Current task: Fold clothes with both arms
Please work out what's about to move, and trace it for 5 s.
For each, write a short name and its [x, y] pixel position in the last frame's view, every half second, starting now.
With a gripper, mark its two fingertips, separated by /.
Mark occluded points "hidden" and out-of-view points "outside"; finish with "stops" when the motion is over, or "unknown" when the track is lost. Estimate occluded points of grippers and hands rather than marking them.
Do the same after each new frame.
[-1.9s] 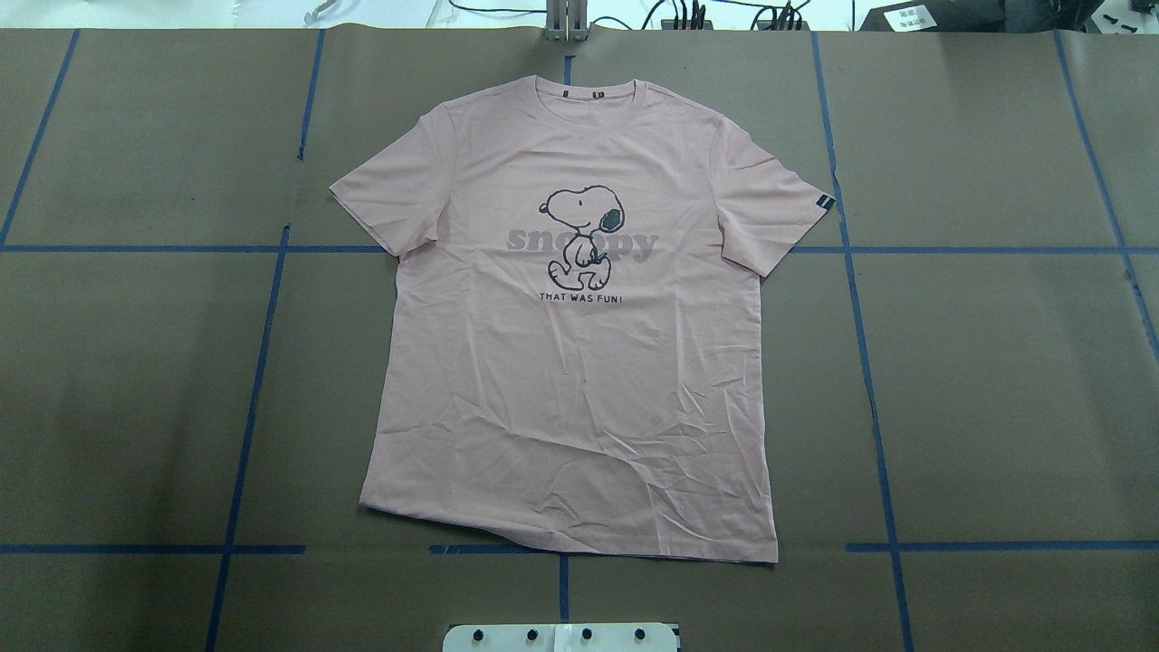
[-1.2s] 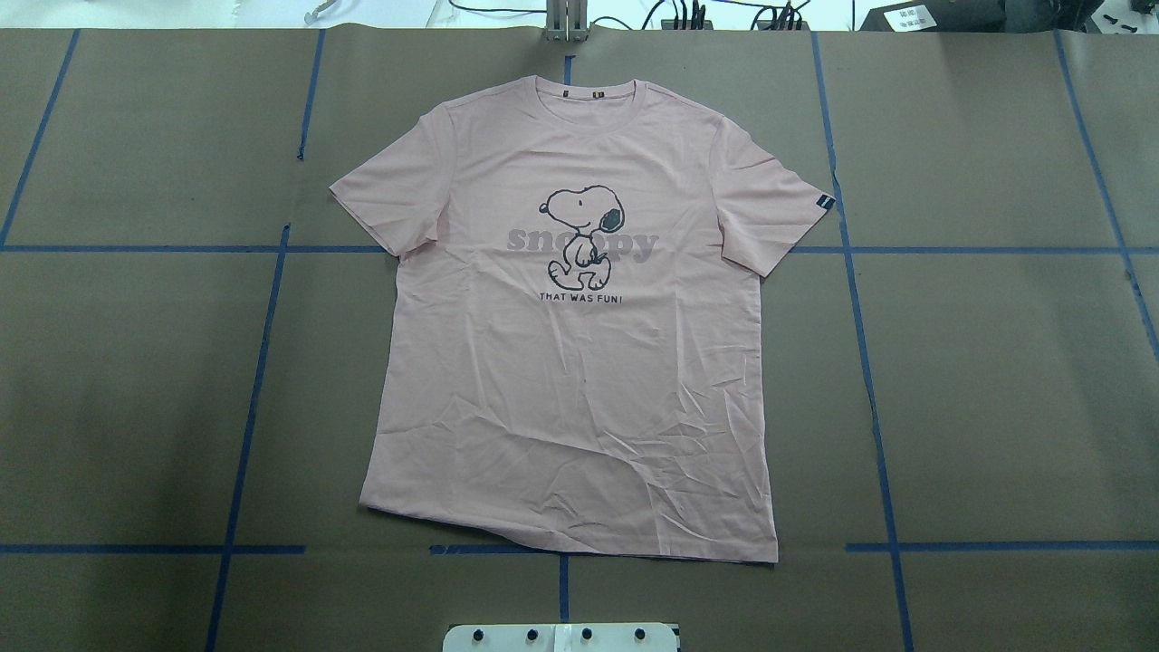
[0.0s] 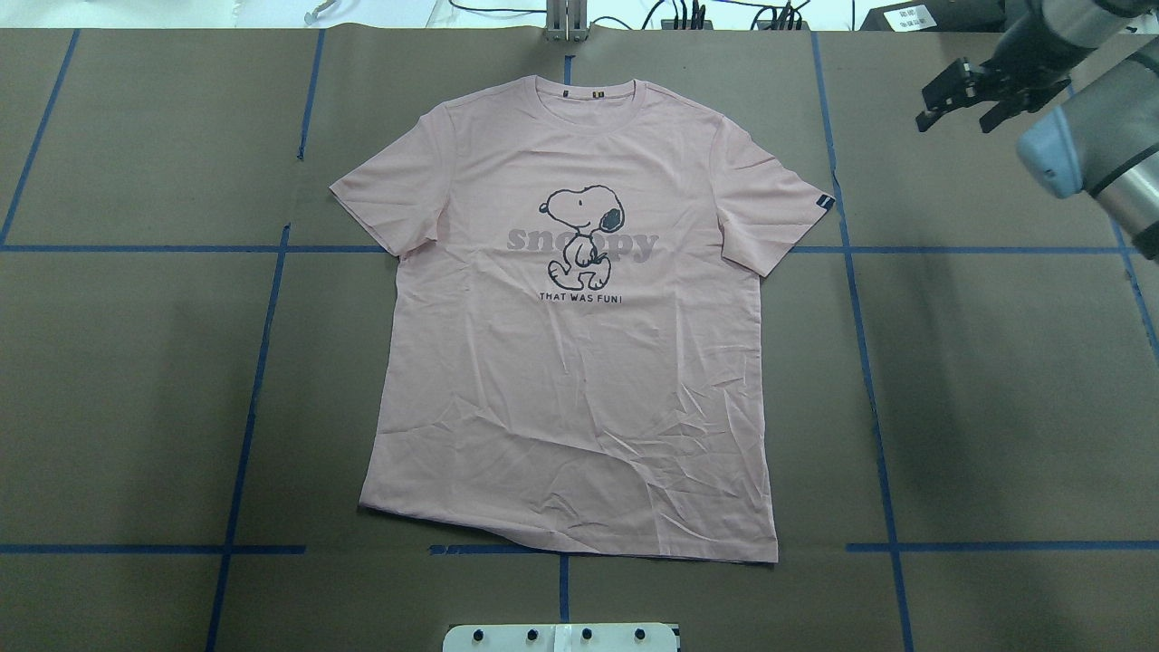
robot's left gripper: outside outside outside outside/[0, 120] outside/[0, 118] outside/[1, 118] outside/[2, 116] outside/[1, 117] outside/[0, 118] outside/[4, 114] [95, 100]/[161, 107]
robot's right gripper: [923, 130]/[982, 129] [813, 158]/[870, 155] [789, 183]/[844, 181] [798, 195]/[851, 192] [806, 200]/[848, 198] [819, 197]/[821, 197] [789, 179]/[790, 179] [709, 173]/[710, 173] [641, 146]/[642, 146] [608, 164]/[641, 160] [611, 160]/[677, 164]

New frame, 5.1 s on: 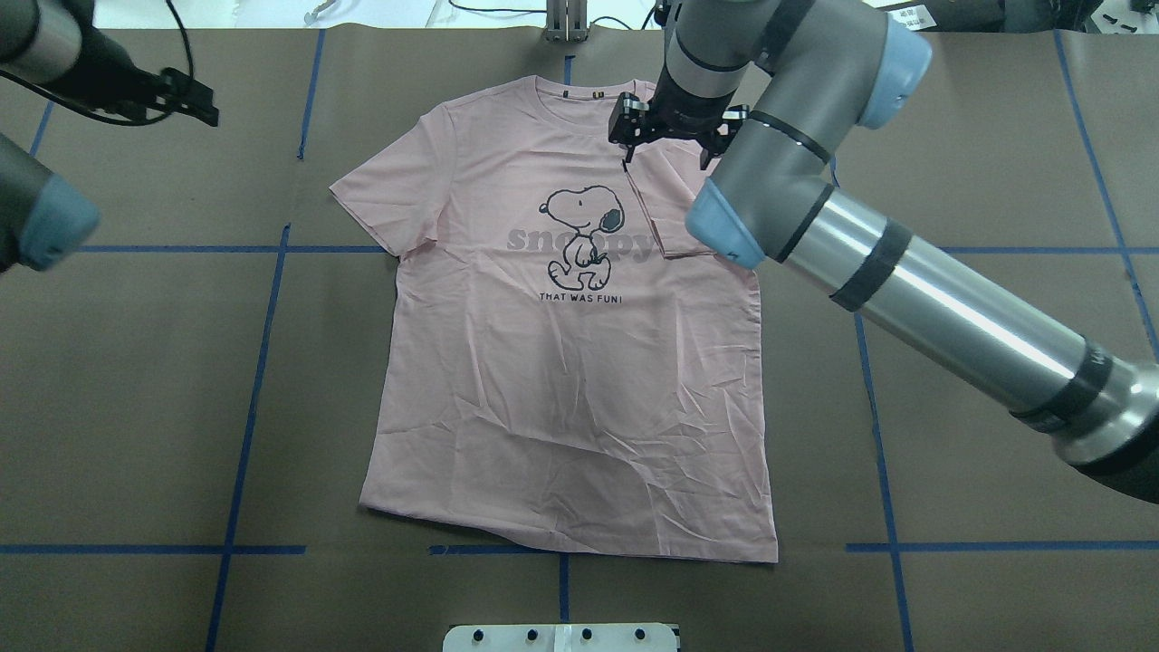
robot's left gripper: [145, 118]/[211, 121] [270, 175]/[333, 168] [306, 188]/[361, 183] [317, 189]/[365, 185] [346, 189]/[351, 189] [384, 176]/[385, 176] [491, 175]/[492, 175] [535, 181]/[537, 181] [520, 188]/[569, 172] [423, 236]/[492, 227] [353, 269]/[426, 266]
robot's right gripper: [632, 159]/[700, 165] [762, 155]/[836, 163] [812, 152]/[886, 157] [815, 151]/[888, 156] [816, 152]/[889, 157] [822, 158]/[896, 163] [832, 167]/[905, 171] [840, 173]/[913, 176] [851, 185]/[924, 188] [852, 282]/[929, 290] [800, 413]/[870, 427]

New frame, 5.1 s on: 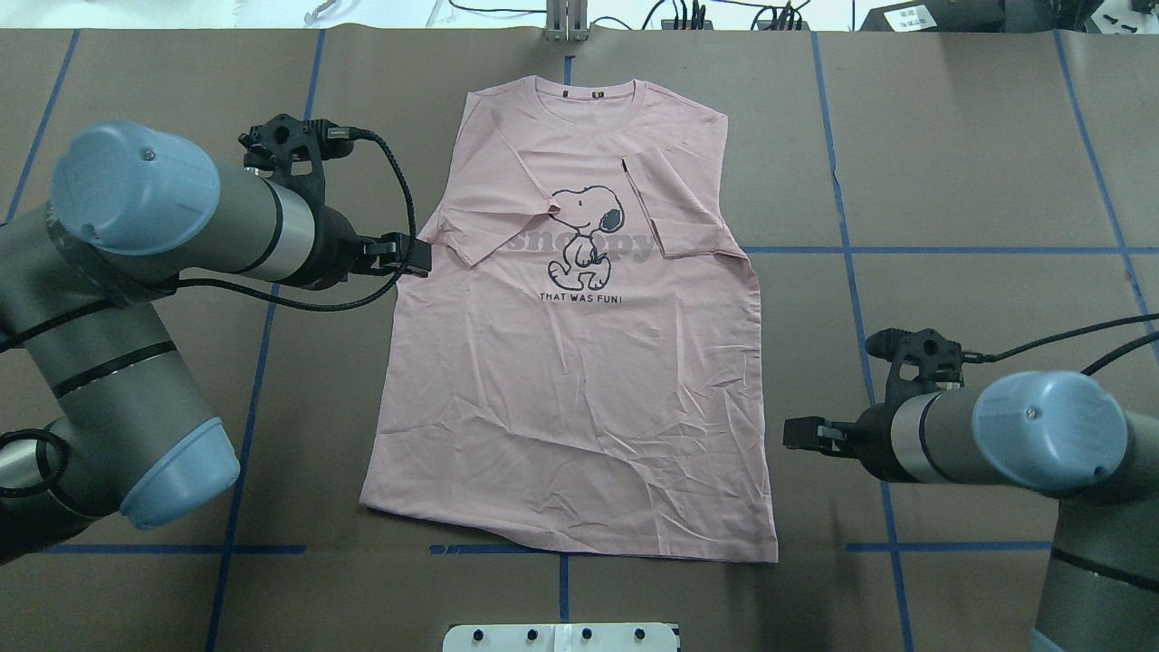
robot's left gripper: [350, 270]/[423, 267] [349, 272]/[423, 269] [350, 273]/[423, 270] [351, 274]/[424, 271] [352, 273]/[425, 270] [354, 274]/[427, 271] [359, 280]/[432, 276] [385, 388]/[455, 370] [366, 475]/[435, 450] [347, 496]/[415, 470] [342, 510]/[408, 485]
robot's right gripper: [793, 437]/[863, 451] [774, 505]/[845, 517] [733, 535]/[805, 545] [731, 540]/[803, 550] [735, 543]/[806, 553] [749, 548]/[781, 553] [760, 550]/[762, 550] [758, 532]/[759, 532] [752, 525]/[753, 525] stops

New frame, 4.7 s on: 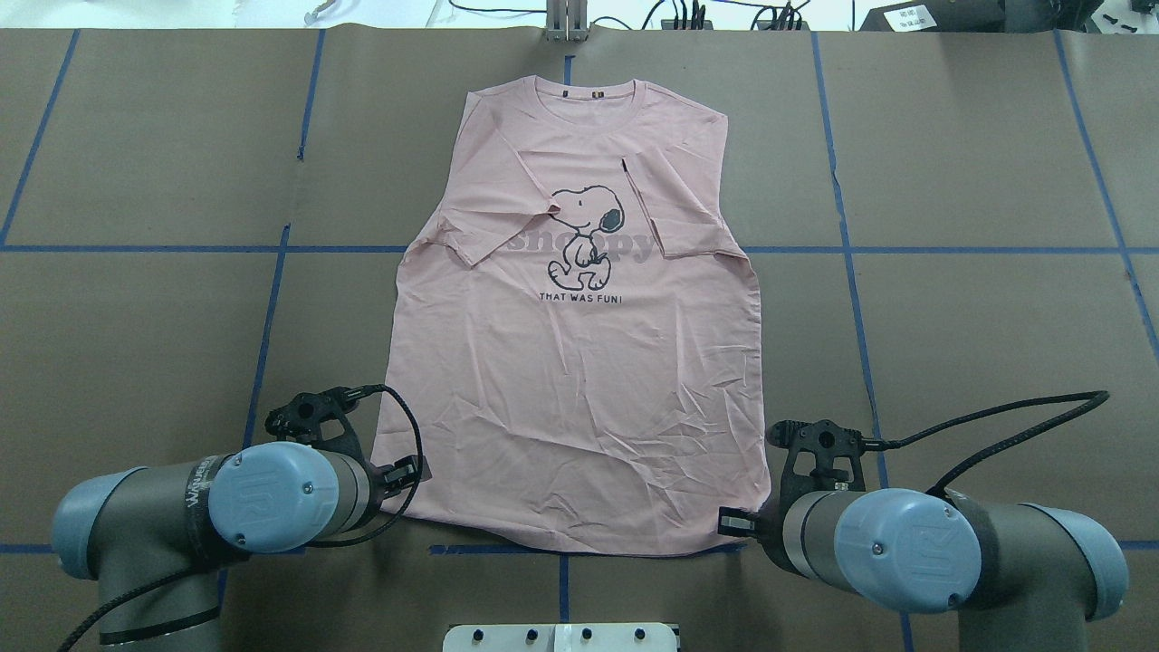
pink Snoopy T-shirt: [576, 330] [576, 330] [576, 331] [574, 334] [568, 345] [565, 375] [565, 416] [563, 411] [561, 337] [558, 306] [557, 294]
robot's left gripper: [345, 502]/[412, 477] [340, 514]/[405, 489] [347, 513]/[401, 492] [377, 504]/[379, 503] [370, 509]/[373, 508] [370, 550]/[373, 549] [346, 613]/[350, 612] [358, 587]/[362, 586] [350, 413]/[353, 413] [348, 299]/[351, 299] [370, 237]/[373, 237]
robot's right gripper: [751, 523]/[752, 524] [750, 523]/[752, 524] [751, 523]/[752, 523] [751, 523]/[753, 523] [750, 526]/[752, 526] [777, 560]/[778, 560] [809, 621]/[811, 621] [790, 579]/[792, 579] [730, 399]/[732, 399] [749, 250]/[750, 251] [729, 190]/[730, 191]

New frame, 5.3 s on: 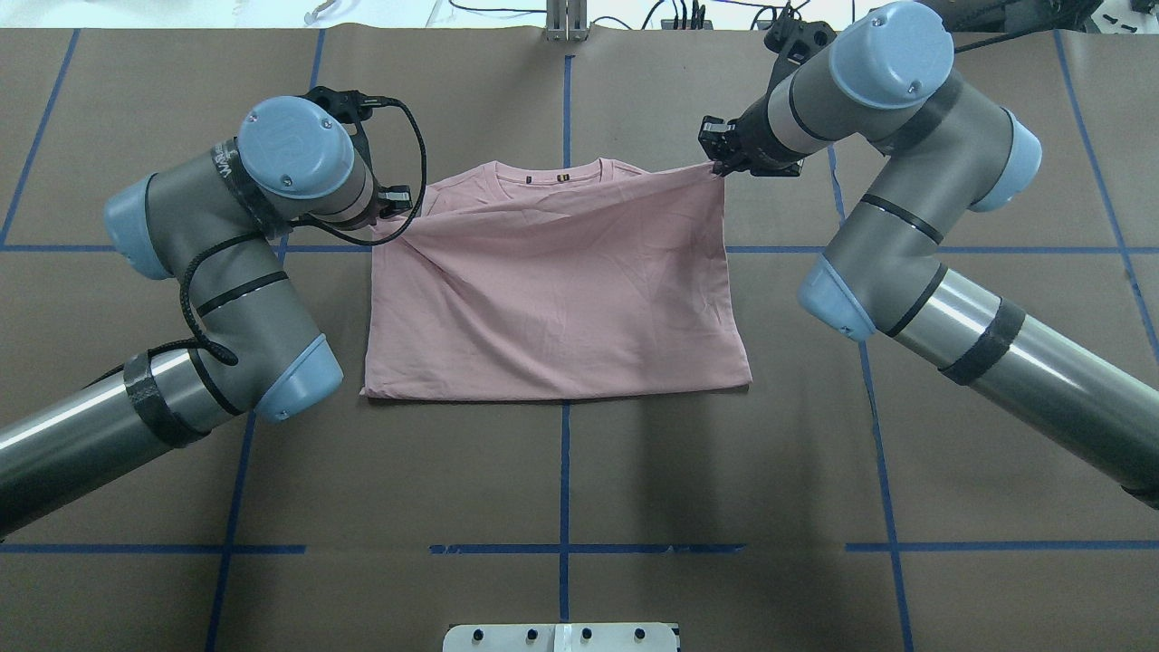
robot's left gripper: [368, 218]/[371, 218] [366, 214]/[368, 213] [372, 210]/[374, 210] [374, 209]/[380, 208] [351, 210]/[401, 204] [362, 204]/[431, 195] [369, 219]/[441, 200] [373, 228]/[444, 207] stops
robot's right gripper: [719, 168]/[720, 169] [728, 134]/[729, 134] [717, 140]/[718, 141] [708, 175]/[714, 177] [696, 209]/[740, 218] [695, 224]/[757, 236] [704, 300]/[766, 315] [694, 326]/[756, 339] [698, 339]/[759, 351] [705, 350]/[750, 358] [716, 356]/[732, 359]

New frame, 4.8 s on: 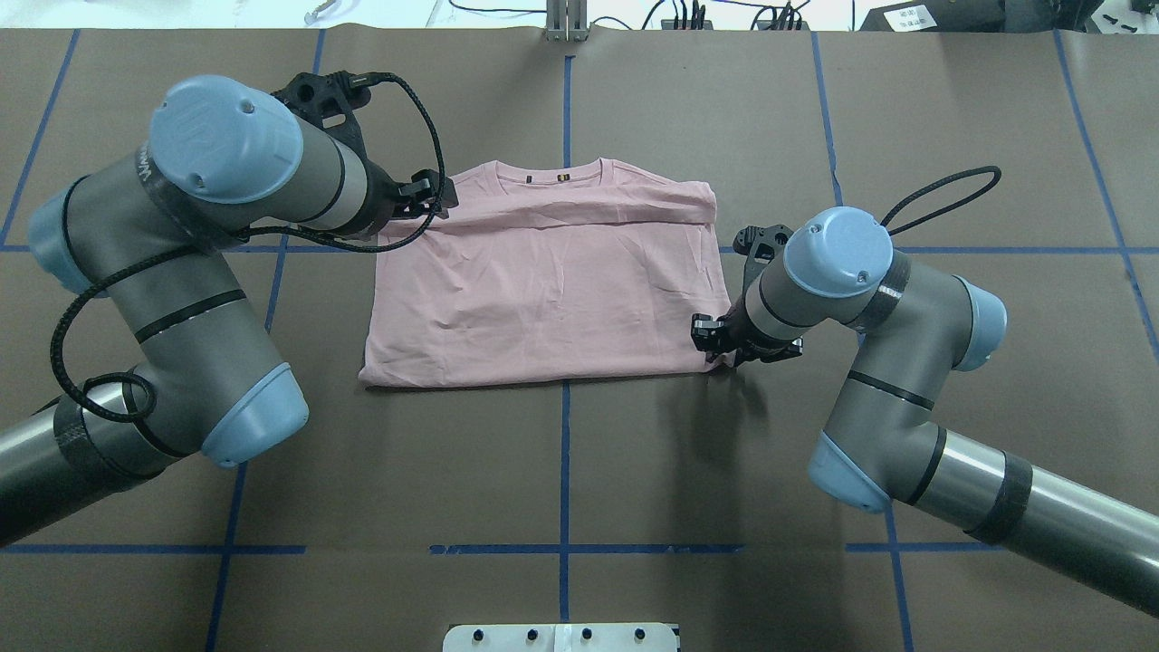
pink Snoopy T-shirt: [554, 277] [572, 290] [631, 340] [659, 380] [670, 402] stops
robot's left gripper: [371, 230]/[442, 210] [374, 229]/[445, 208] [379, 229]/[451, 208] [405, 266]/[475, 243] [442, 373]/[508, 340] [430, 459]/[492, 420] [433, 462]/[490, 425] [438, 455]/[490, 420] [440, 446]/[489, 413] [445, 441]/[488, 412] [465, 429]/[473, 424]
robot's right gripper: [710, 355]/[735, 360] [748, 369]/[751, 369] [812, 446]/[815, 446] [825, 550]/[834, 551] [775, 520]/[835, 531] [747, 414]/[819, 434] [747, 385]/[818, 408] stops

